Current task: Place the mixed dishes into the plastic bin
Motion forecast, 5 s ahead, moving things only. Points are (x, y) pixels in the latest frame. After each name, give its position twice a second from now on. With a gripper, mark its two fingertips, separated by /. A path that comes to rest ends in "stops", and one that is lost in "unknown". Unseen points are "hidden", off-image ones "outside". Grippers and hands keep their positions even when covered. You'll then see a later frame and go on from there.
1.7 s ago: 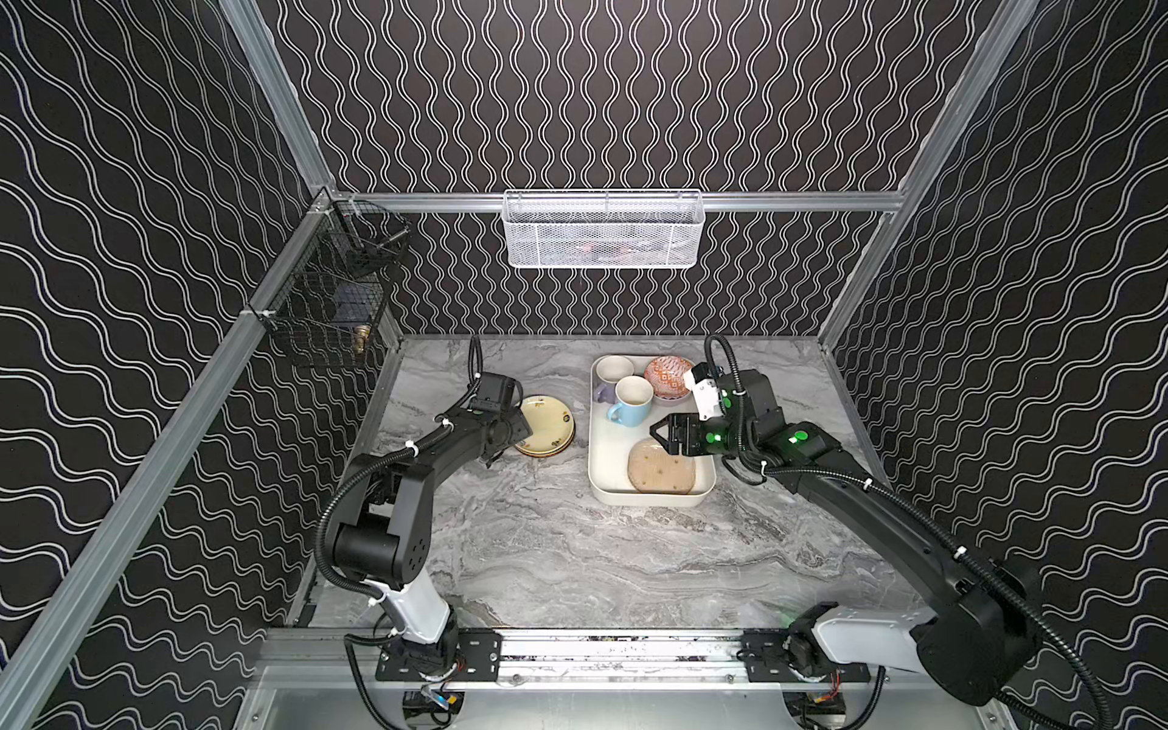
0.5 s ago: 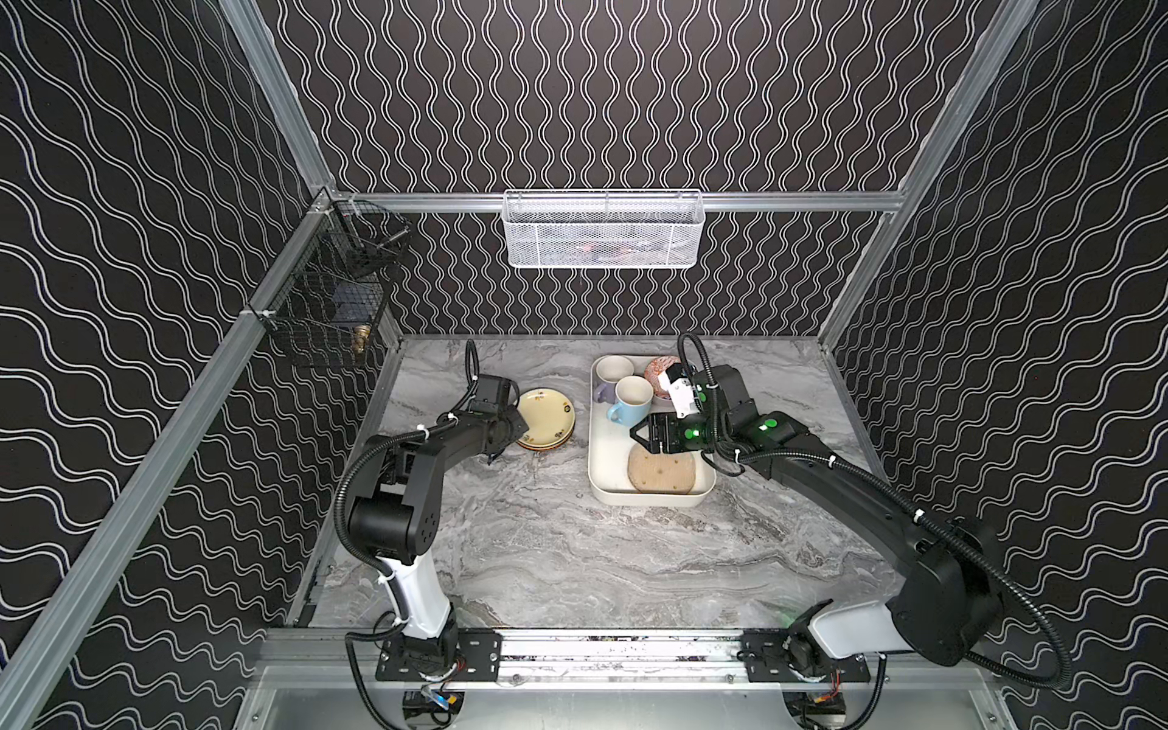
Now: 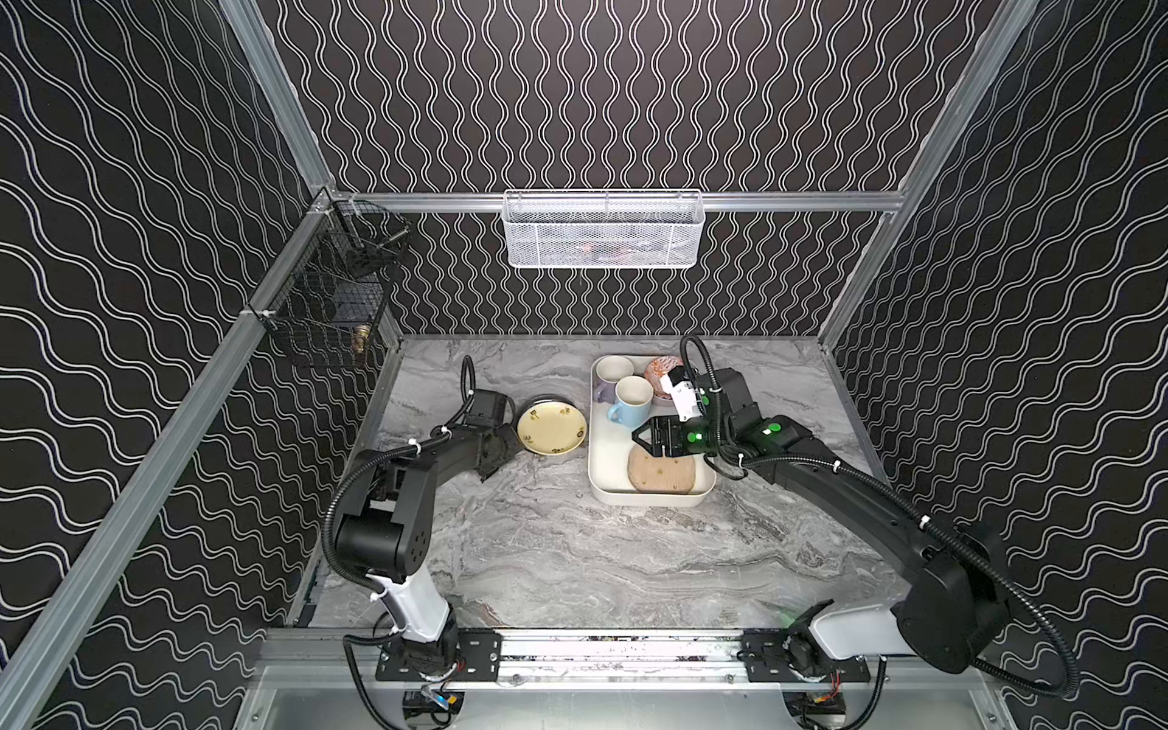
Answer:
cream floral plate: (551, 429) (550, 424) (548, 420) (546, 421) (546, 422) (546, 422) (546, 422) (549, 427) (551, 456) (552, 484) (553, 513)
robot's left gripper: (506, 451)/(506, 451) (507, 441)/(511, 438) (519, 441)/(526, 436) (515, 433)/(533, 420) (516, 396)/(536, 383) (520, 377)/(542, 366) (531, 387)/(551, 379) (534, 398)/(552, 392) (536, 422)/(554, 417) (540, 452)/(559, 449) (538, 480)/(557, 478)
robot's right gripper: (634, 436)/(660, 432) (635, 436)/(662, 431) (636, 436)/(663, 431) (636, 433)/(664, 428) (638, 424)/(666, 419) (645, 417)/(674, 413) (647, 417)/(675, 414) (648, 425)/(676, 422) (654, 434)/(681, 430) (655, 454)/(683, 448) (636, 506)/(661, 497)

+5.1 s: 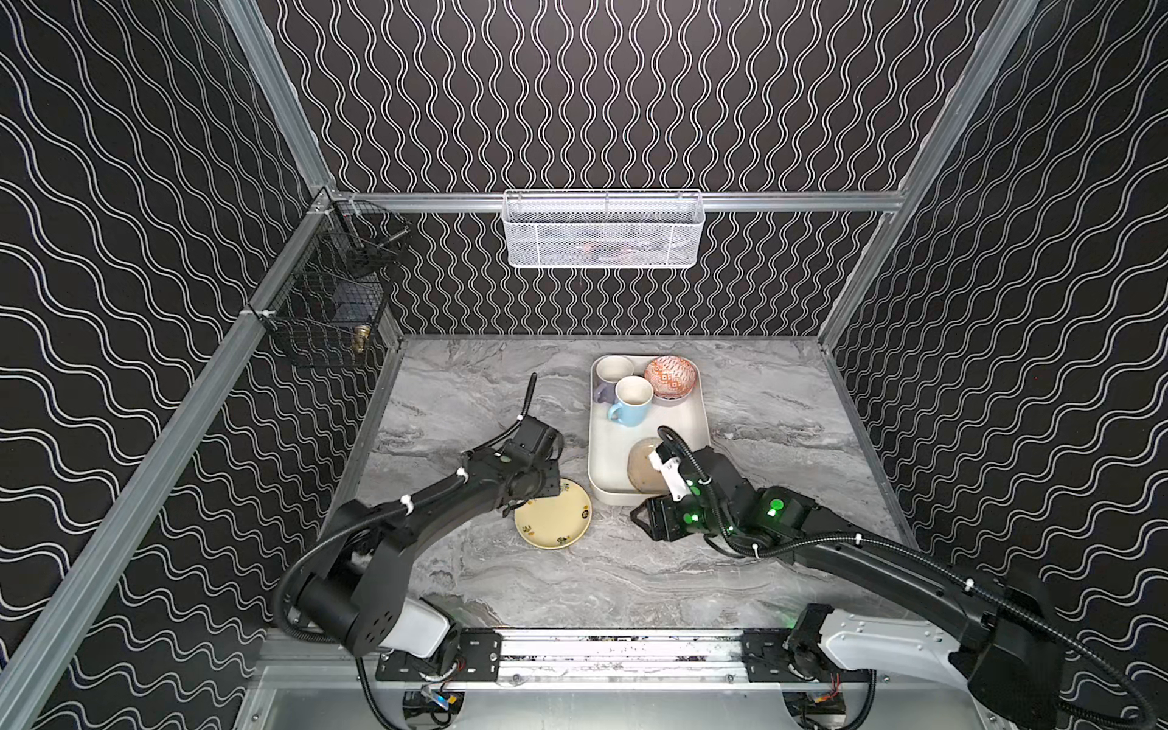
robot's left gripper: (535, 482)/(555, 480) (510, 506)/(539, 498) (506, 510)/(533, 497) (510, 514)/(536, 500) (508, 518)/(534, 504) (505, 518)/(531, 503) (505, 516)/(531, 502) (507, 516)/(532, 502) (508, 514)/(533, 501) (507, 511)/(527, 501) (505, 507)/(517, 501)
robot's right gripper: (632, 516)/(655, 508) (600, 520)/(615, 516) (590, 523)/(599, 520) (584, 523)/(592, 521) (579, 518)/(584, 517) stops

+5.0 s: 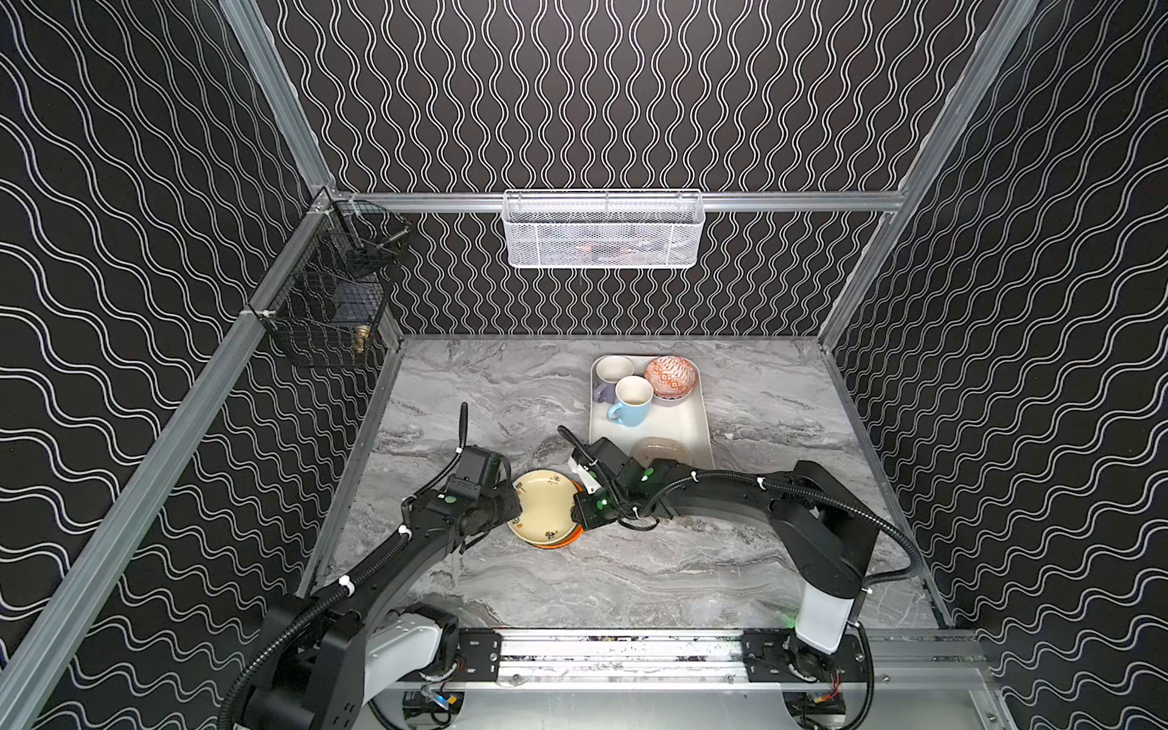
cream floral plate: (544, 506) (546, 500) (546, 500) (544, 500) (542, 500) (533, 487) (537, 458) (580, 454) (623, 455) (650, 458) (661, 462)
robot's left gripper: (505, 507)/(517, 501) (508, 507)/(512, 505) (509, 505)/(511, 504) (509, 505)/(511, 504) (507, 504)/(509, 503) (500, 492)/(502, 491) (502, 465)/(503, 464) (541, 456)/(542, 455) (596, 453)/(597, 452) (621, 453)/(622, 453) (630, 458)/(633, 457)
robot's right gripper: (574, 516)/(579, 515) (579, 515)/(584, 513) (584, 513)/(590, 511) (584, 511)/(597, 506) (585, 511)/(609, 501) (588, 508)/(615, 496) (605, 493)/(640, 478) (643, 473)/(681, 464) (664, 469)/(703, 464) (683, 467)/(724, 463) (695, 466)/(736, 464)

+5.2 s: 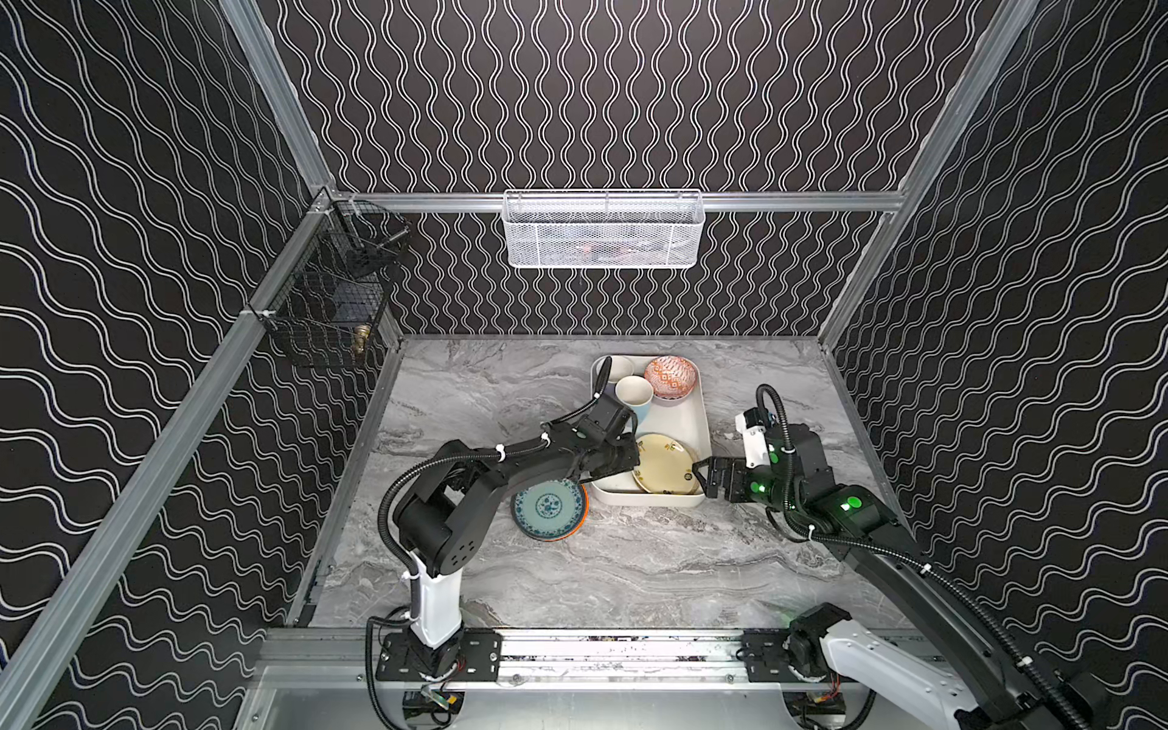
robot's left gripper: (632, 459)/(636, 458) (630, 462)/(645, 458) (634, 461)/(638, 460) (585, 462)/(611, 456) (493, 502)/(524, 484) (491, 511)/(519, 490) (494, 507)/(521, 488) stops
robot's right gripper: (694, 468)/(736, 466) (697, 466)/(738, 466) (697, 466)/(738, 466) (671, 478)/(706, 473) (603, 508)/(614, 503) (576, 516)/(587, 511) (573, 518)/(583, 512) (571, 518)/(582, 512) stops

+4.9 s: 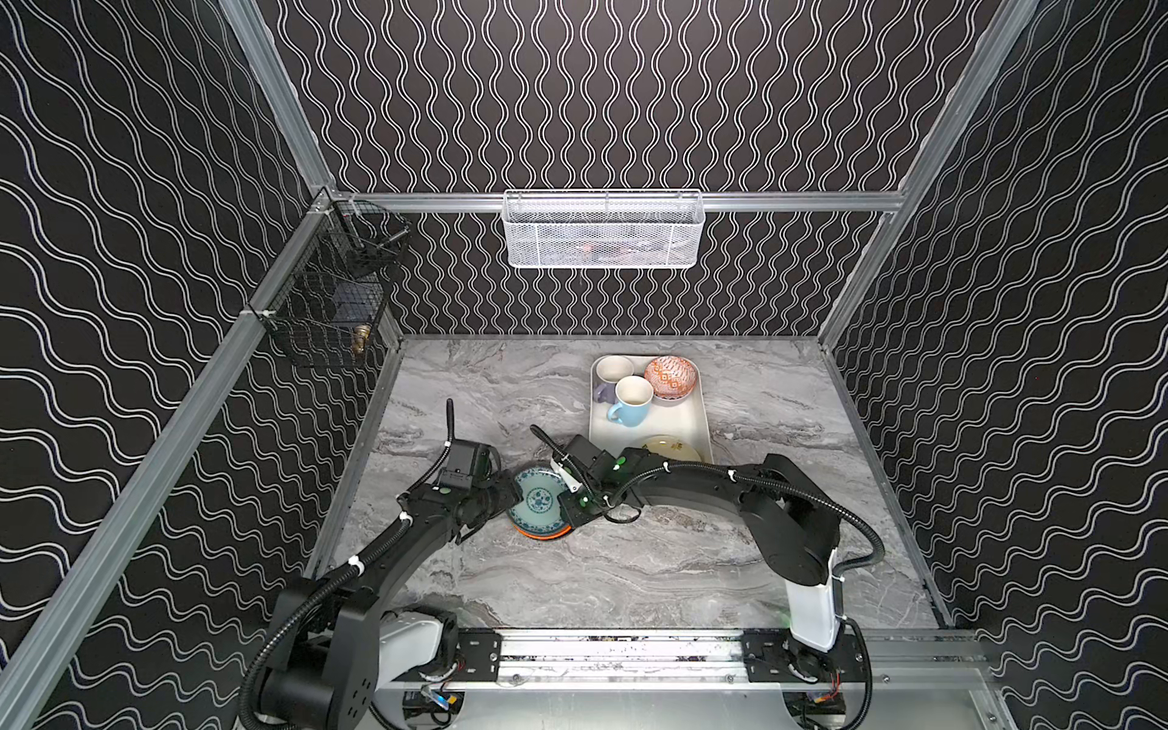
teal patterned plate: (542, 498) (538, 500) (540, 500) (543, 487) (540, 487) (560, 467) (603, 461) (655, 460) (662, 464) stops
robot's left gripper: (496, 504)/(521, 488) (503, 493)/(516, 485) (508, 493)/(517, 488) (515, 485)/(517, 485) (511, 485)/(513, 484) (507, 451)/(509, 450) (568, 447)/(570, 447) (628, 448)/(630, 447) (639, 452)/(641, 451) (632, 457)/(653, 453) (633, 458)/(657, 455)
robot's right gripper: (563, 517)/(574, 511) (564, 514)/(575, 508) (565, 514)/(576, 509) (564, 510)/(575, 504) (567, 504)/(584, 495) (592, 492)/(611, 483) (646, 491)/(673, 483) (700, 476)/(733, 475) stops

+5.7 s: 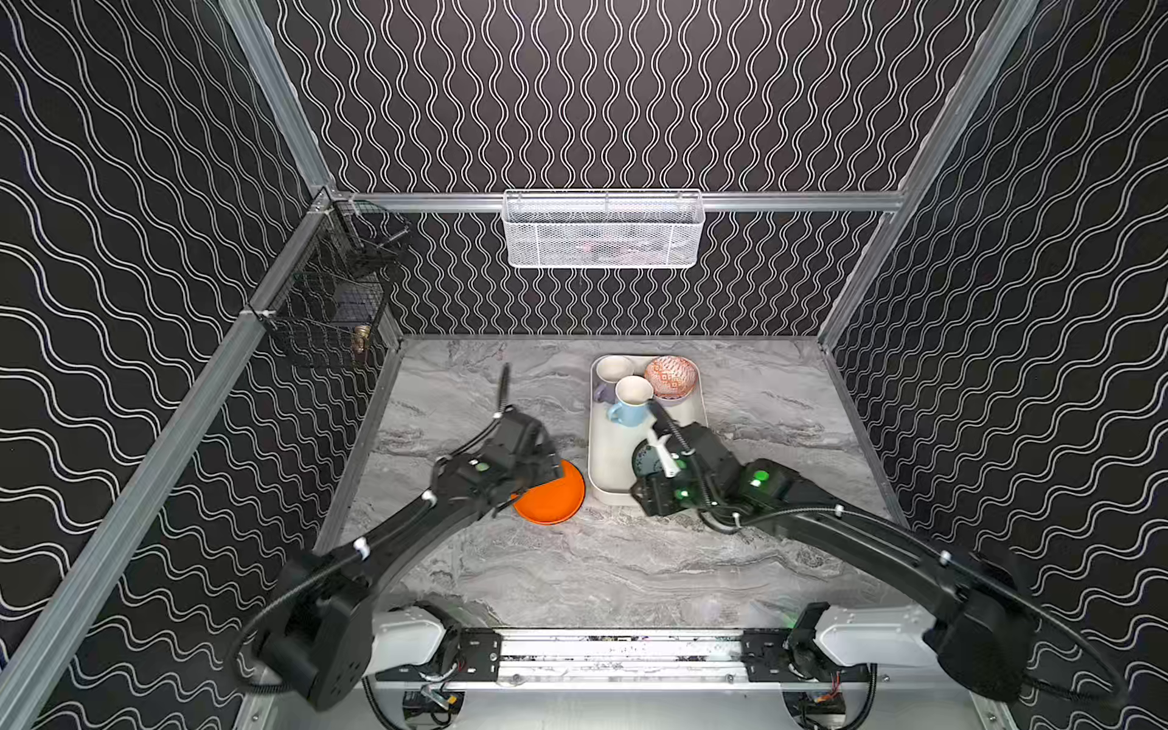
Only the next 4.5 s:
robot's left gripper: (525, 471)/(556, 459) (486, 510)/(513, 491) (488, 499)/(515, 478) (489, 498)/(516, 478) stops
robot's right gripper: (630, 492)/(658, 481) (557, 498)/(583, 483) (554, 510)/(580, 496) (565, 501)/(592, 488) (563, 501)/(589, 489) (562, 500)/(585, 490) (561, 500)/(582, 490) (559, 496)/(577, 488) (557, 496)/(571, 489) (552, 501)/(566, 494)

